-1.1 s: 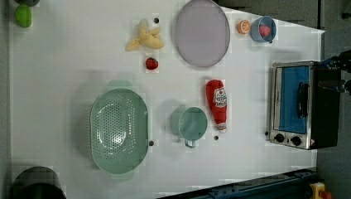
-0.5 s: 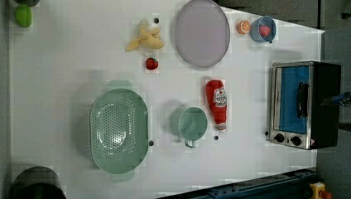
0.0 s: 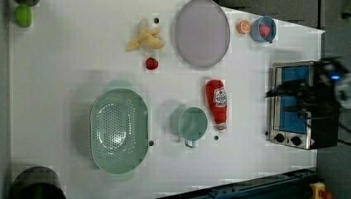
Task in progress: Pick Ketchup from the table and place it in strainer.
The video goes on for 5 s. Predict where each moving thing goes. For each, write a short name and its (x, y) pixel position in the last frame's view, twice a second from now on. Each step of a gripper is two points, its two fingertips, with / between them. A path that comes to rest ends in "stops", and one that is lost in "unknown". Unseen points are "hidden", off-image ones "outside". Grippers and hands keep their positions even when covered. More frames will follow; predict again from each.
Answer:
red plush ketchup bottle: (217, 103) (217, 103) (217, 105) (215, 112) (220, 108) (241, 109) (251, 101) (201, 130) (155, 129) (111, 127) (115, 127)
black two-finger gripper: (265, 95)/(284, 109) (239, 98)/(252, 101) (224, 97)/(230, 98) (207, 108)/(213, 108) (209, 104)/(215, 104) (227, 105)/(233, 105) (235, 96)/(243, 97) (186, 125)/(193, 127) (152, 131)/(159, 132) (121, 135)/(129, 136) (156, 127)/(167, 129)

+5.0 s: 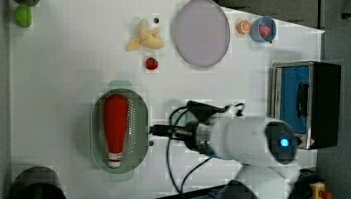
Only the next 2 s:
black two-finger gripper: (149, 130)/(159, 131) (236, 93)/(258, 111) (311, 93)/(321, 120) (323, 100)/(336, 128) (325, 99)/(337, 126)

